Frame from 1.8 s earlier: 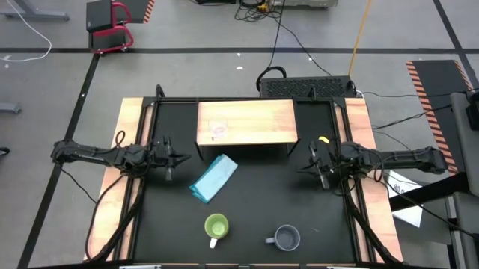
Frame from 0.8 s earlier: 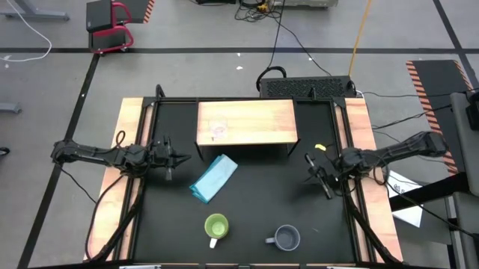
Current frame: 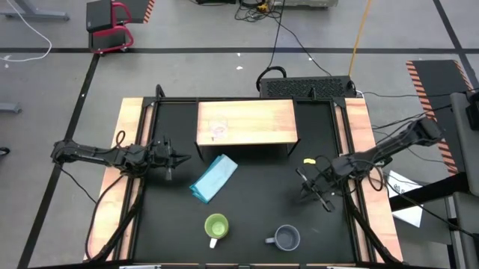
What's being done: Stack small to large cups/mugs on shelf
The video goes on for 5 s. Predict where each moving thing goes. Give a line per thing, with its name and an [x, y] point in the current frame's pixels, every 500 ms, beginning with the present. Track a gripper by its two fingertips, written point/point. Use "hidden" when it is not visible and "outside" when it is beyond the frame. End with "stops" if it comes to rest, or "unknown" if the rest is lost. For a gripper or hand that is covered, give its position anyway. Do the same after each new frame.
right gripper: [301, 197]/[302, 199] [298, 214]/[299, 215] [290, 218]/[291, 219] [286, 226]/[290, 228] [283, 226]/[294, 231] [282, 225]/[295, 232] [280, 223]/[293, 232] [278, 222]/[291, 232] stops

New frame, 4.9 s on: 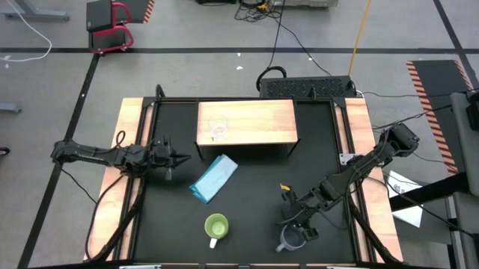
gray mug: [292, 238] [291, 225] [291, 210] [292, 191] [287, 169] [280, 147] [268, 135] [258, 130] [256, 124] [258, 126] [260, 130]
right gripper: [276, 223]/[290, 232] [280, 215]/[288, 220] [283, 202]/[288, 206] [285, 182]/[289, 185] [281, 159]/[284, 163] [275, 136]/[278, 140] [266, 123]/[268, 127] [256, 119]/[258, 123] [254, 113]/[255, 117] [255, 114]/[256, 119] [256, 118]/[257, 123]

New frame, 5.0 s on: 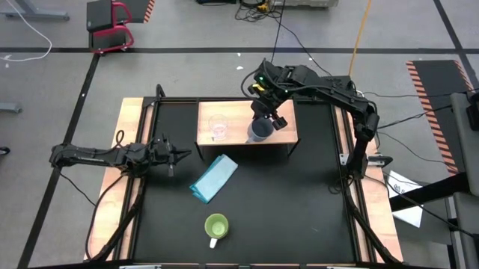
right gripper: [256, 118]/[257, 123] [254, 116]/[256, 121] [253, 116]/[255, 120] [252, 115]/[254, 120] [251, 115]/[253, 120] [250, 115]/[252, 120] [247, 114]/[253, 120] [247, 111]/[254, 118] [252, 120]/[261, 127] [263, 146]/[272, 154] [283, 173]/[285, 174]

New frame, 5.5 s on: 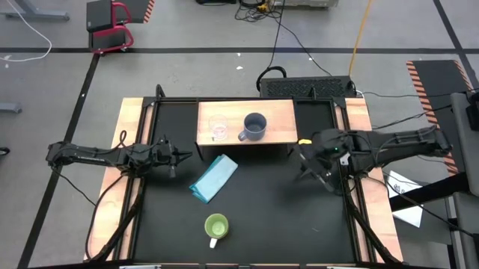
left gripper: [192, 154]/[192, 152] [192, 154]/[192, 152] [192, 154]/[192, 152] [192, 154]/[192, 152] [192, 153]/[192, 151] [191, 151]/[191, 150] [195, 150]/[195, 148] [216, 143]/[216, 142] [238, 136]/[238, 135] [254, 130]/[254, 129] [263, 123]/[263, 122]
right gripper: [294, 179]/[295, 181] [299, 178]/[300, 180] [304, 177]/[305, 179] [308, 173]/[308, 174] [307, 175]/[308, 177] stops

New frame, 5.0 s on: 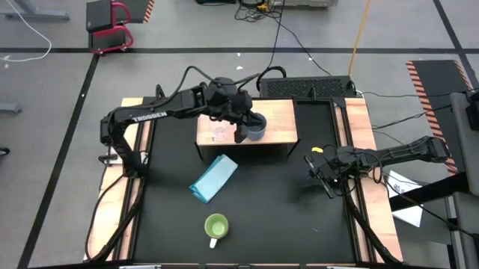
left gripper: [263, 123]/[263, 122] [266, 123]/[266, 121] [262, 127]/[263, 124] [259, 131]/[260, 125] [257, 132]/[259, 124] [256, 133]/[258, 122] [254, 132]/[256, 121] [252, 132]/[253, 120] [251, 131]/[251, 119] [251, 130]/[249, 118] [251, 130]/[247, 118]

